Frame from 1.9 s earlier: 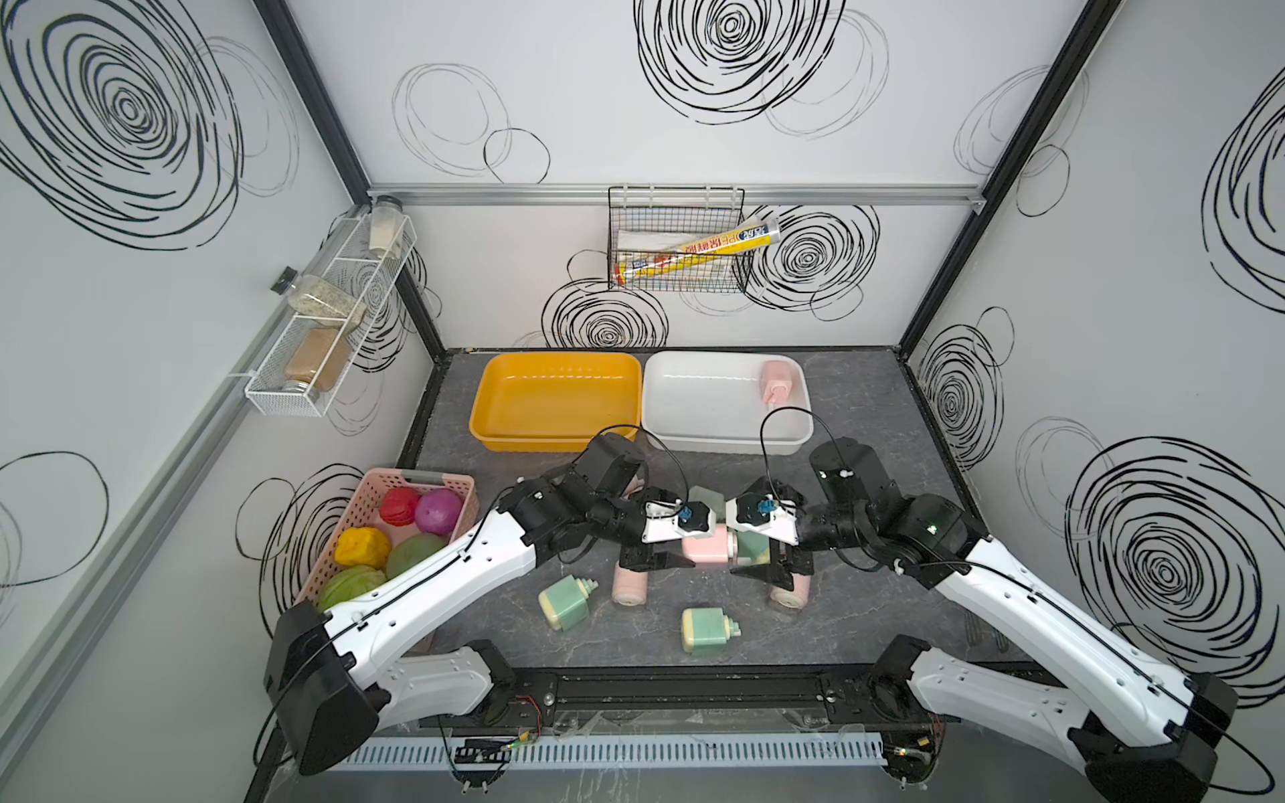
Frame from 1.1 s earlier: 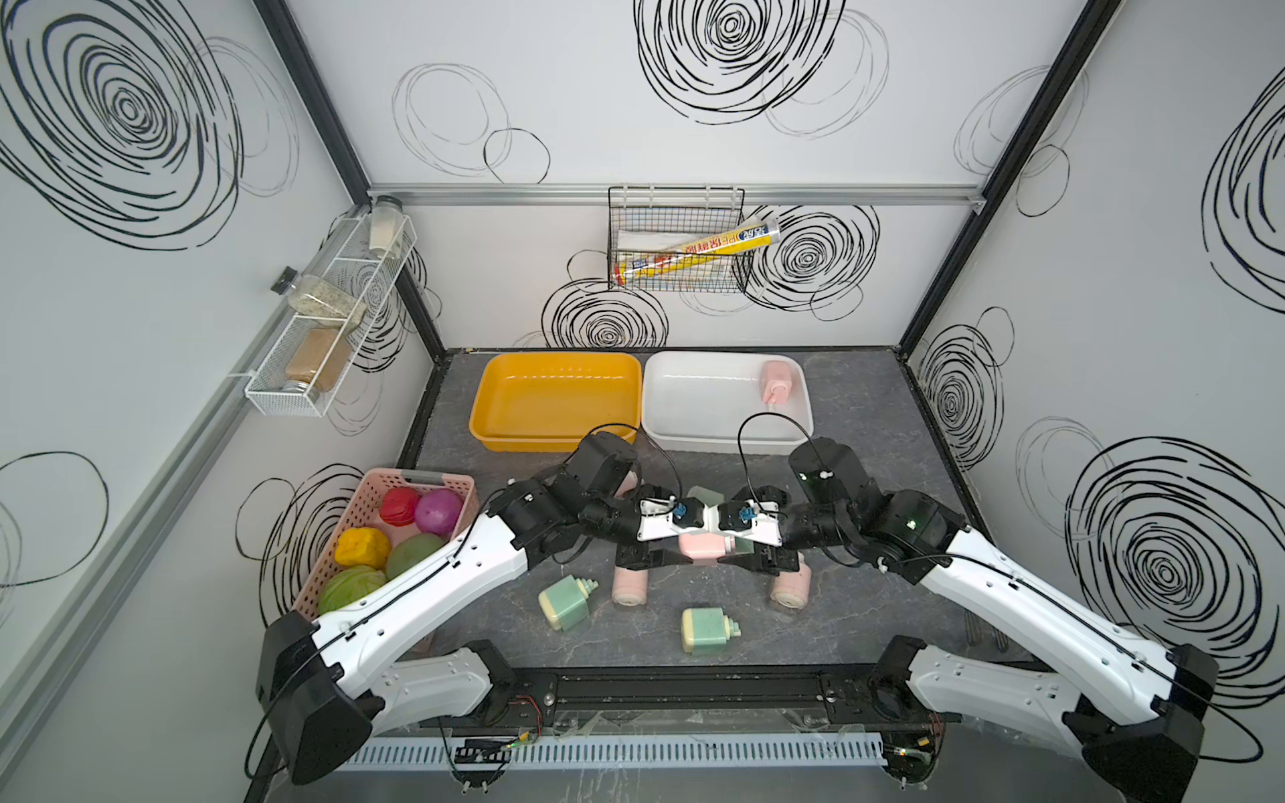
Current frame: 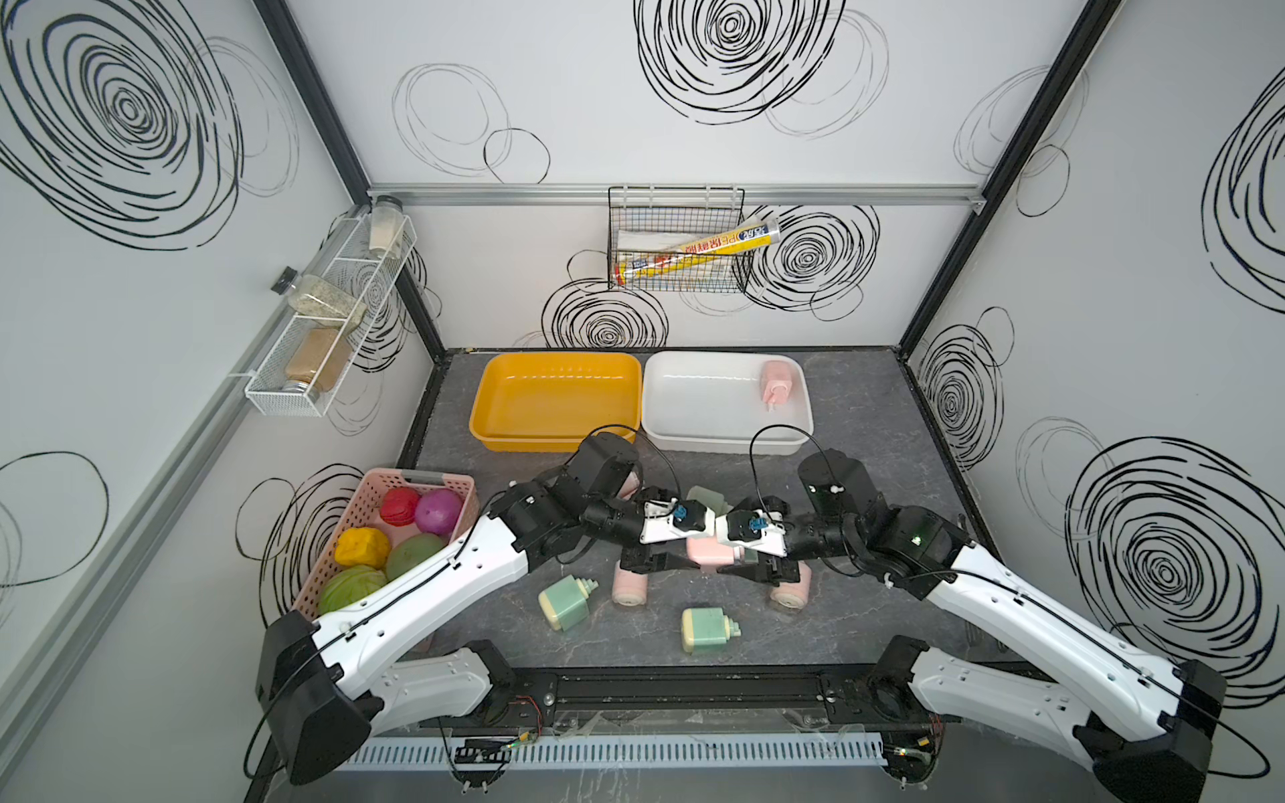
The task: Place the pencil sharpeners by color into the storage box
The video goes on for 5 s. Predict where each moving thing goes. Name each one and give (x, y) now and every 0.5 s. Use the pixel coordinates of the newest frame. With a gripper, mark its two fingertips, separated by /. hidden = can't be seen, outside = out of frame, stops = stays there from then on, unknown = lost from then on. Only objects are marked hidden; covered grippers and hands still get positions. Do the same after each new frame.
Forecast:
pink pencil sharpener: (713, 548) (715, 548) (715, 545) (718, 513) (736, 443) (754, 404) (748, 377) (743, 369) hidden hidden hidden
left gripper: (701, 566)/(701, 530) (703, 566)/(703, 530) (704, 566)/(703, 524) (697, 534)/(695, 492) (687, 440)/(657, 423) (650, 398)/(616, 392) (658, 380)/(626, 377) (664, 381)/(633, 378) stops
right gripper: (717, 570)/(721, 530) (717, 568)/(723, 530) (717, 565)/(723, 527) (717, 535)/(729, 496) (724, 460)/(751, 432) (742, 415)/(772, 403) (736, 384)/(766, 378) (730, 374)/(761, 371) stops

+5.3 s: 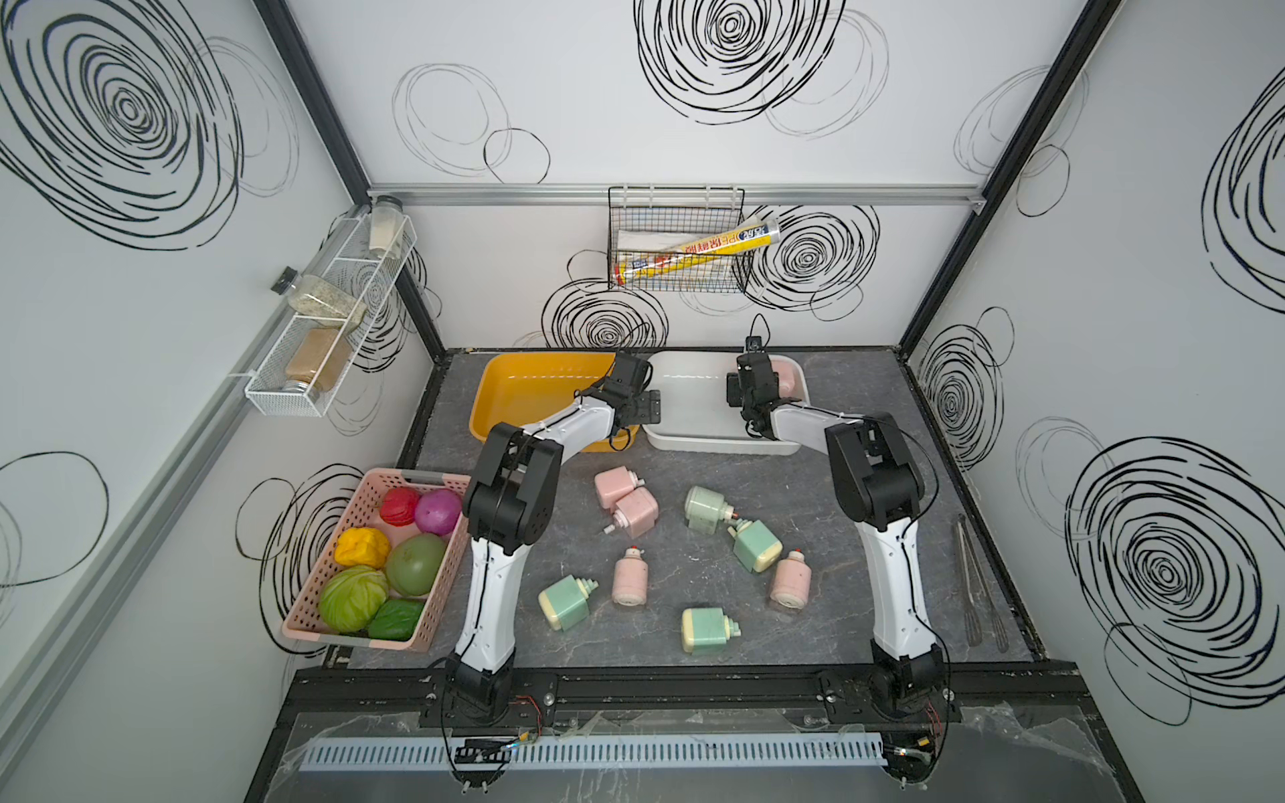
left gripper: (659, 391)/(630, 387) (659, 393)/(630, 389) (659, 393)/(630, 389) (657, 398)/(629, 393) (657, 399)/(628, 393) (657, 399)/(628, 393) (657, 399)/(628, 393) (657, 397)/(628, 392) (671, 412)/(636, 406) (727, 504)/(688, 493) (771, 585)/(728, 559)
right gripper: (729, 375)/(767, 373) (725, 372)/(767, 370) (725, 371)/(767, 367) (725, 365)/(767, 359) (724, 366)/(766, 357) (720, 368)/(762, 358) (718, 371)/(759, 361) (718, 369)/(760, 360) (735, 374)/(777, 371) (767, 415)/(804, 414) (796, 444)/(827, 446)

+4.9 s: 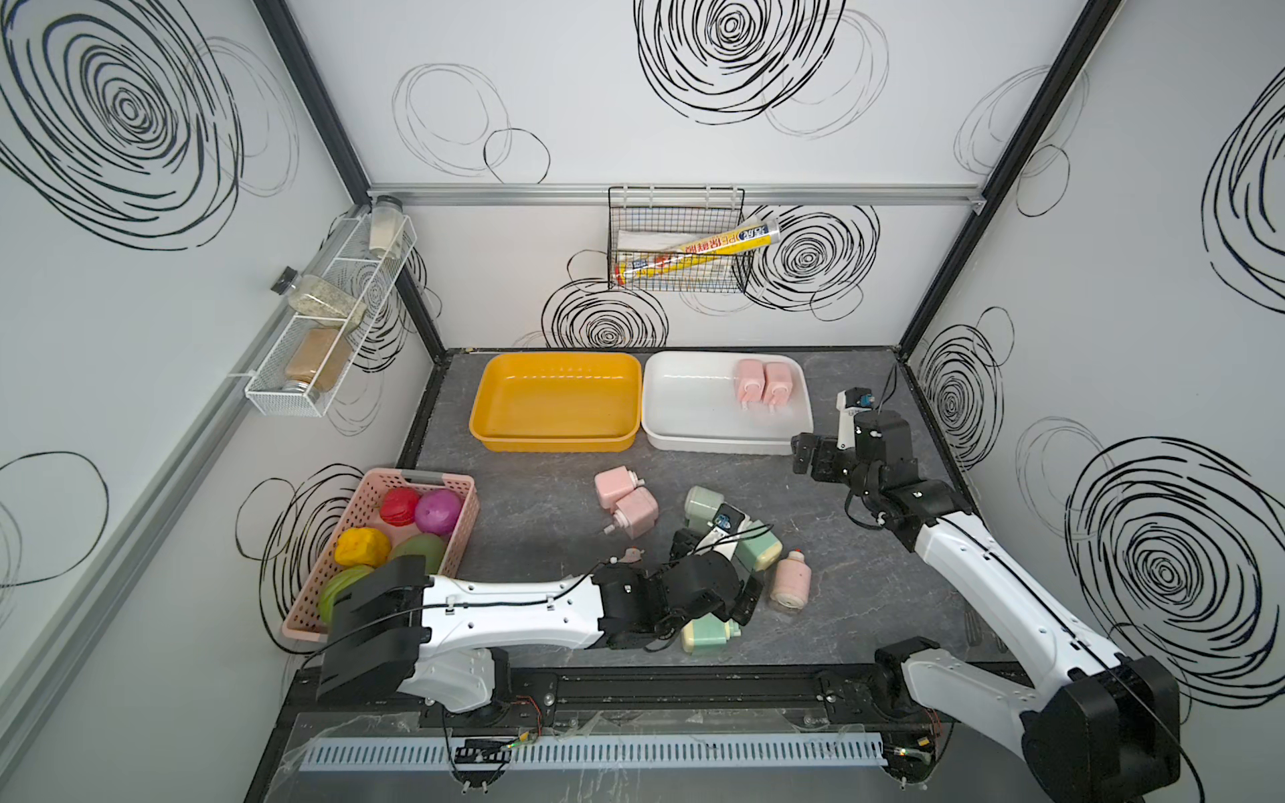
pink pencil sharpener: (791, 582) (791, 582) hidden hidden hidden hidden hidden (736, 557) (720, 544) (714, 547) (711, 559)
left gripper: (761, 578)/(719, 552) (809, 614)/(763, 586) (813, 606)/(768, 580) (817, 597)/(772, 574) (818, 591)/(775, 570) (809, 591)/(769, 571) (783, 595)/(750, 569) (738, 579)/(717, 545) (715, 565)/(705, 530) (705, 567)/(702, 530) (701, 580)/(699, 541)
right gripper: (793, 438)/(825, 440) (805, 470)/(835, 470) (810, 477)/(839, 479) (814, 484)/(843, 488) (817, 488)/(845, 494) (817, 488)/(845, 493) (811, 481)/(838, 490) (789, 482)/(824, 476) (761, 518)/(798, 489) (742, 554)/(771, 512) (734, 584)/(750, 531)

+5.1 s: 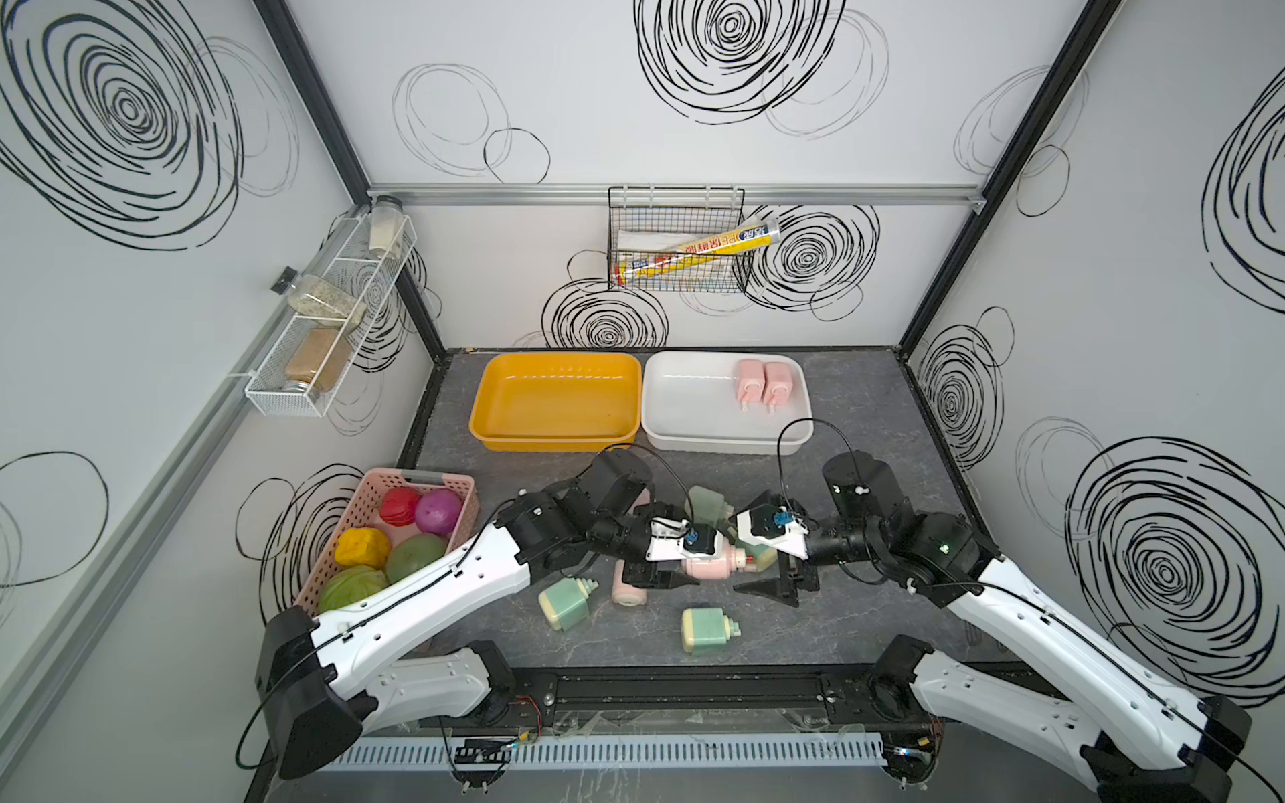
pink pencil sharpener: (711, 560) (716, 554) (720, 554) (721, 554) (740, 478) (738, 427) (727, 388) hidden hidden hidden hidden
left gripper: (701, 582)/(699, 542) (706, 577)/(704, 536) (710, 576)/(709, 536) (713, 576)/(709, 532) (688, 490)/(660, 463) (658, 453)/(622, 438) (627, 436)/(590, 429) (615, 432)/(576, 429) stops
right gripper: (733, 588)/(747, 534) (723, 583)/(734, 532) (721, 575)/(729, 536) (721, 574)/(729, 536) (730, 494)/(752, 461) (725, 440)/(753, 417) (715, 396)/(745, 386) (703, 373)/(736, 370) stops

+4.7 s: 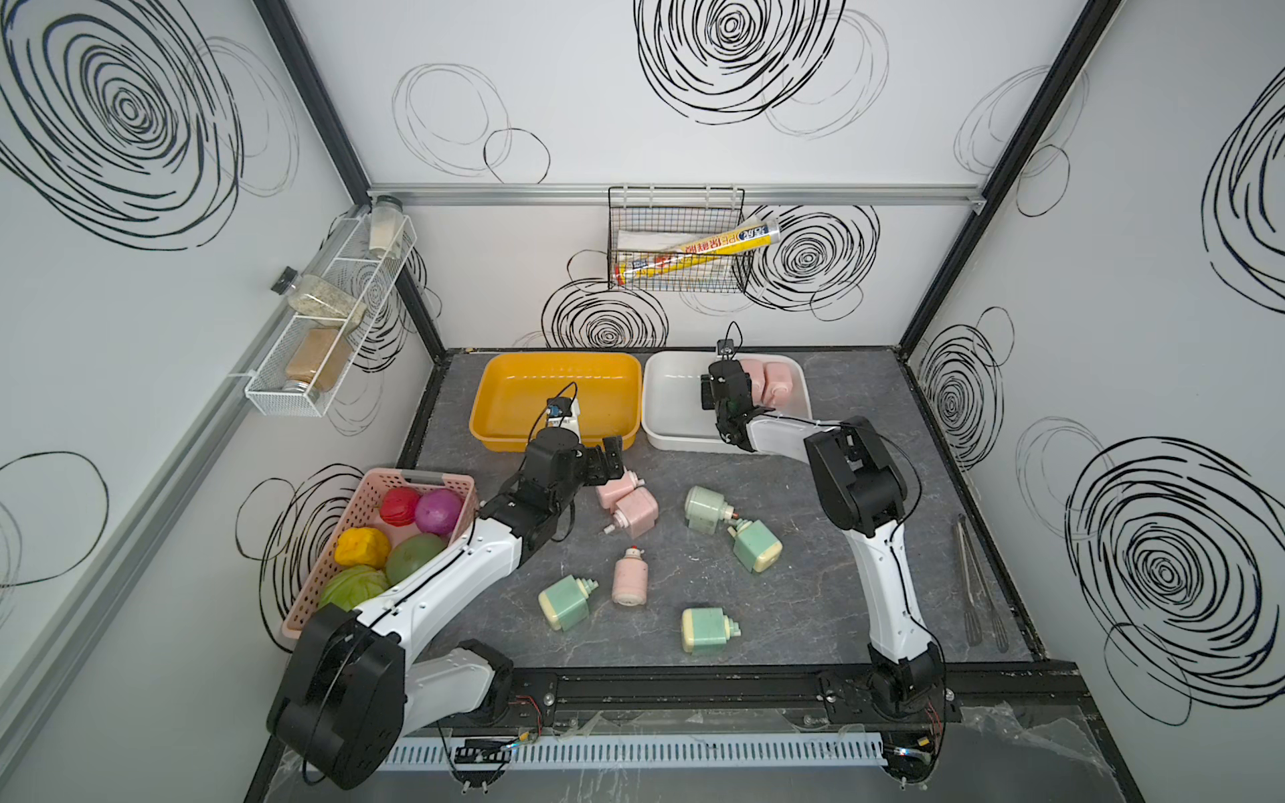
left gripper: (616, 438)/(580, 434) (616, 438)/(580, 434) (615, 439)/(579, 435) (612, 439)/(575, 436) (613, 441)/(575, 439) (622, 453)/(584, 451) (640, 483)/(597, 481) (646, 519)/(602, 516) (653, 563)/(606, 555) (653, 597)/(607, 582) (655, 594)/(609, 582)
right gripper: (703, 377)/(739, 375) (701, 379)/(741, 375) (697, 377)/(739, 371) (696, 376)/(737, 367) (693, 375)/(734, 365) (695, 374)/(736, 365) (716, 376)/(755, 373) (739, 408)/(777, 407) (757, 427)/(794, 429) stops

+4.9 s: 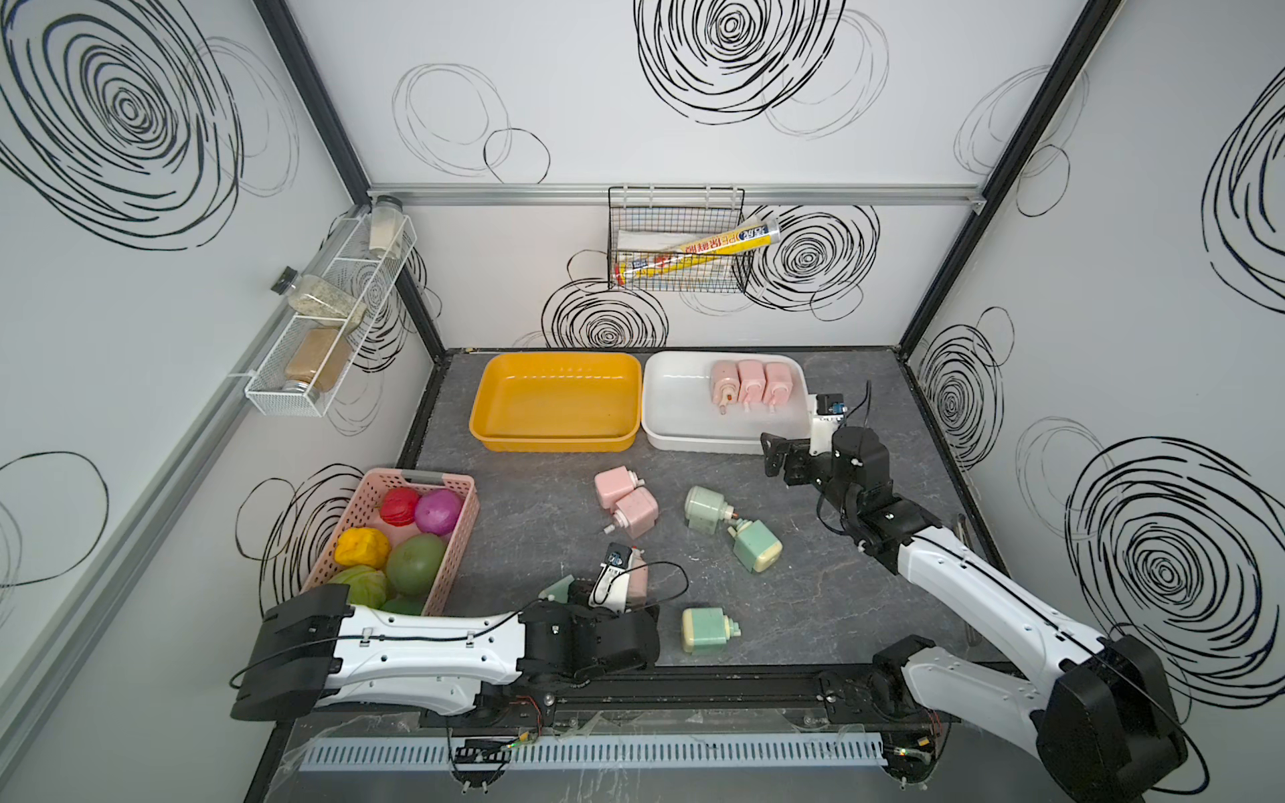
pink pencil sharpener: (630, 580) (630, 580) (634, 580) (636, 578) (636, 577) (640, 565) (661, 541) (701, 522) (701, 541) (703, 553) (707, 552)
left gripper: (655, 594)/(608, 582) (655, 592)/(610, 582) (653, 590)/(616, 582) (655, 588)/(618, 582) (655, 587)/(618, 581) (656, 579)/(621, 567) (670, 563)/(639, 539) (698, 546)/(682, 511) (695, 565)/(687, 526) (693, 577)/(690, 537) (697, 576)/(693, 536)
right gripper: (763, 436)/(797, 436) (767, 432)/(803, 434) (769, 434)/(803, 434) (769, 434)/(803, 434) (769, 434)/(803, 434) (763, 438)/(800, 436) (752, 454)/(791, 444) (742, 468)/(784, 451) (729, 536)/(751, 498) (717, 575)/(725, 526) (711, 582)/(717, 528)

